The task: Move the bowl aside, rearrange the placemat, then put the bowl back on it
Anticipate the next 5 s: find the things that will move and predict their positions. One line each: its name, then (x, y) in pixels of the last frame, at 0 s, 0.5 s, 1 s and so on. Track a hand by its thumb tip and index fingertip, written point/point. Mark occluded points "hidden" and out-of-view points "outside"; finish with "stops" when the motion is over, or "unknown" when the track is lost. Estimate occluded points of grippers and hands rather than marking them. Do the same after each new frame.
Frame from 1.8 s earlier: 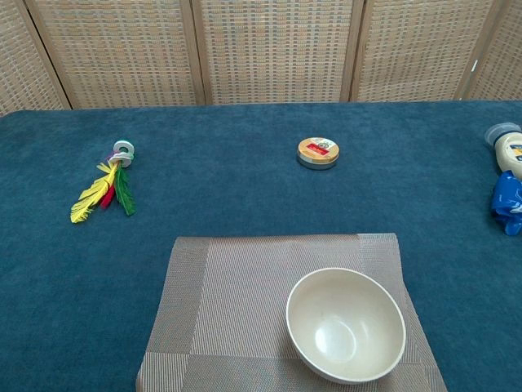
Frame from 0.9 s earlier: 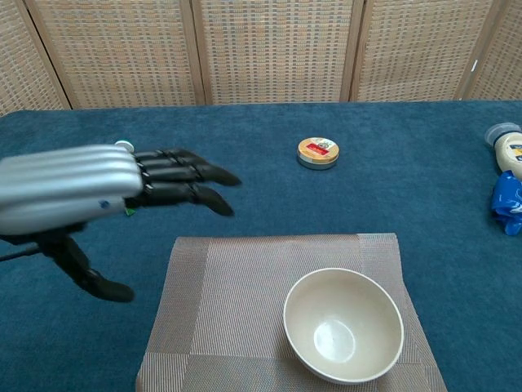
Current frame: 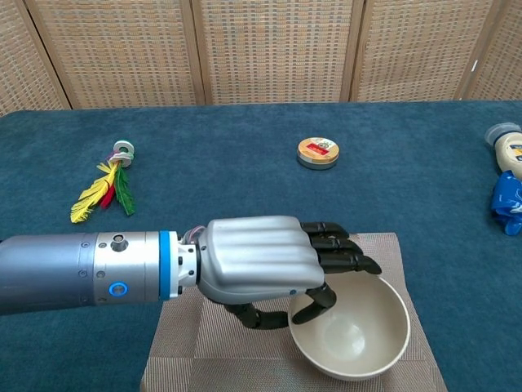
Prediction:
cream bowl: (349, 323) (238, 214) (100, 132) (17, 171) (2, 196) (2, 204) stops
left robot hand: (287, 320)/(295, 320) (189, 221)/(196, 218) (65, 151)/(70, 143) outside (0, 192)/(0, 147) (24, 244)/(69, 182) (76, 334)/(135, 289) (119, 390)/(149, 381) (137, 390)/(161, 383) (152, 390)/(169, 387) (177, 340)/(188, 338)

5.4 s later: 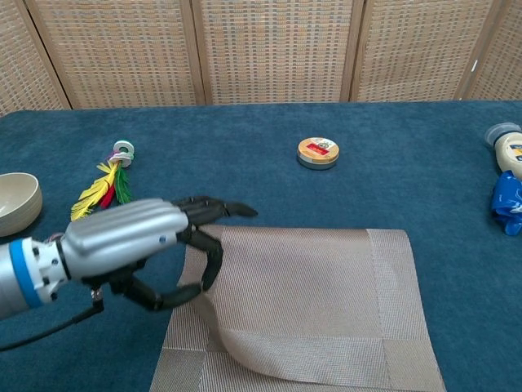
gray-brown woven placemat: (300, 313) (288, 243) (248, 203) (221, 203) (219, 209) (219, 209) (219, 209) (219, 209) (219, 209) (213, 206) (210, 204)
left robot hand: (199, 288)/(205, 288) (184, 128)/(188, 120) (114, 112)/(116, 104) (53, 127)/(56, 89) (11, 127)/(15, 42) outside outside outside outside outside outside
right robot hand: outside outside outside outside outside (459, 192)/(388, 104) (384, 204)/(320, 139) (375, 220)/(315, 168) (367, 223)/(307, 174) (353, 219)/(299, 169) (343, 210)/(302, 174)

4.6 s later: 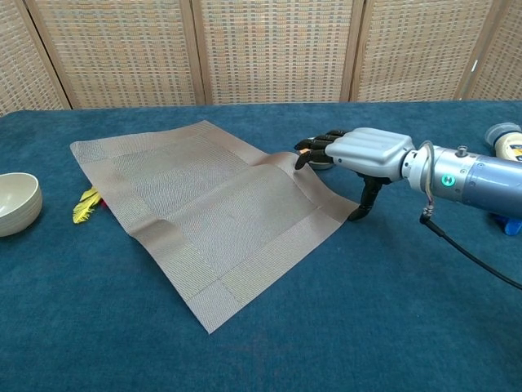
gray-brown woven placemat: (212, 205) (210, 204) (208, 203) (208, 204) (220, 208) (300, 234) (372, 241) (376, 239) (379, 246) stops
round yellow tin: (318, 153) (318, 153) (318, 153) (318, 153) (318, 153) (326, 154) (341, 158) stops
right robot hand: (350, 218)/(297, 167) (341, 208)/(303, 176) (334, 199)/(313, 185) (334, 196)/(331, 193) (350, 192)/(347, 188) (450, 186)/(446, 182) (509, 156)/(503, 155) (506, 137)/(445, 122) outside outside outside

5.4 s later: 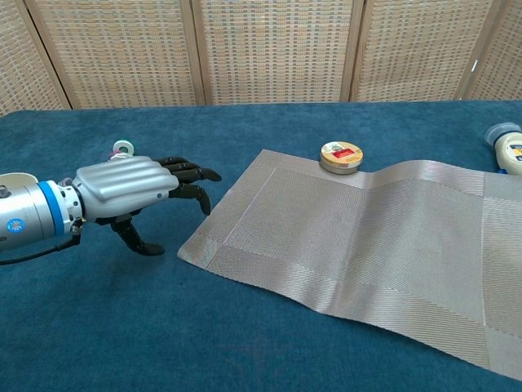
gray-brown woven placemat: (382, 248) (382, 248) (383, 251) (369, 259) (339, 273) (301, 291) (276, 298) (267, 299) stops
round yellow tin: (341, 158) (341, 158) (339, 158) (332, 158) stops
blue snack packet: (511, 203) (511, 203) (510, 202) (503, 200) (495, 199) stops
left robot hand: (162, 251)/(207, 213) (186, 260)/(227, 228) (205, 244)/(236, 224) (221, 209)/(232, 218) (194, 223)/(207, 234) (155, 258)/(169, 271) (120, 307)/(171, 276) (66, 294)/(153, 197) (28, 218)/(88, 123) outside outside

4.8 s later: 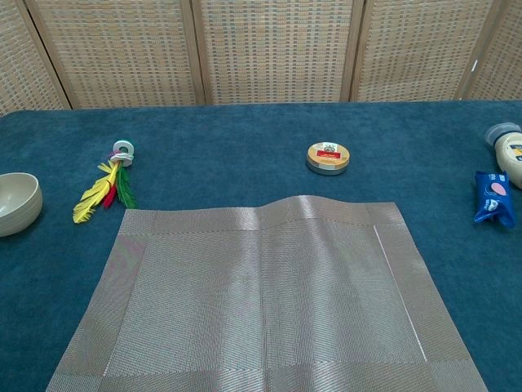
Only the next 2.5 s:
cream bowl: (1, 205) (3, 200) (50, 183) (171, 162) (269, 250) (272, 269)
left robot hand: outside (0, 211)/(0, 200) (39, 203)/(40, 191) (136, 193)/(139, 181) (226, 273)/(230, 266) (214, 298)/(281, 238)

